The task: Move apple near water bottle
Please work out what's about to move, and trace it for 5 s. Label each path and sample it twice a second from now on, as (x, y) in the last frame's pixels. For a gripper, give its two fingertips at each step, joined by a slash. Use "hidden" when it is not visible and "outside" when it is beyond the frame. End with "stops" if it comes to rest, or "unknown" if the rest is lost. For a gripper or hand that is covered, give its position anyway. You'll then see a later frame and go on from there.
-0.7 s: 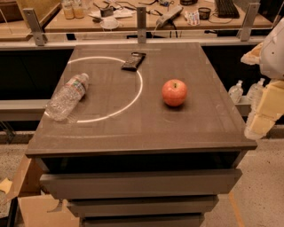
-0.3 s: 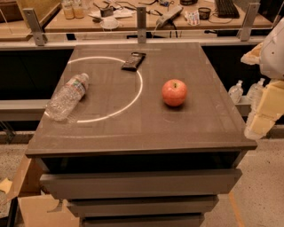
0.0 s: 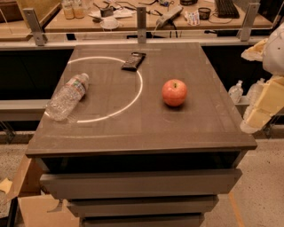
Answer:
red apple: (174, 93) (174, 93) (174, 93) (174, 93) (174, 93) (174, 93) (174, 93) (173, 91) (167, 86) (152, 77) (134, 68)
robot gripper: (245, 129)/(243, 55) (234, 114)/(241, 51) (225, 109)/(234, 51) (218, 108)/(226, 54) (209, 107)/(217, 58) (200, 108)/(205, 63) (188, 109)/(192, 68) (177, 106)/(179, 71) (166, 98)/(168, 71) (148, 86)/(150, 64) (128, 78)/(131, 55)

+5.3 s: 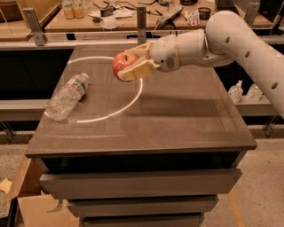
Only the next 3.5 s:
red apple: (126, 67) (117, 73) (109, 79) (101, 84) (94, 88) (90, 91) stops
robot gripper: (120, 76)/(124, 53) (111, 81)/(116, 60) (102, 87)/(107, 66) (94, 92)/(100, 72) (88, 96)/(94, 76) (86, 100)/(94, 76) (94, 104)/(106, 70) (99, 106)/(114, 65)

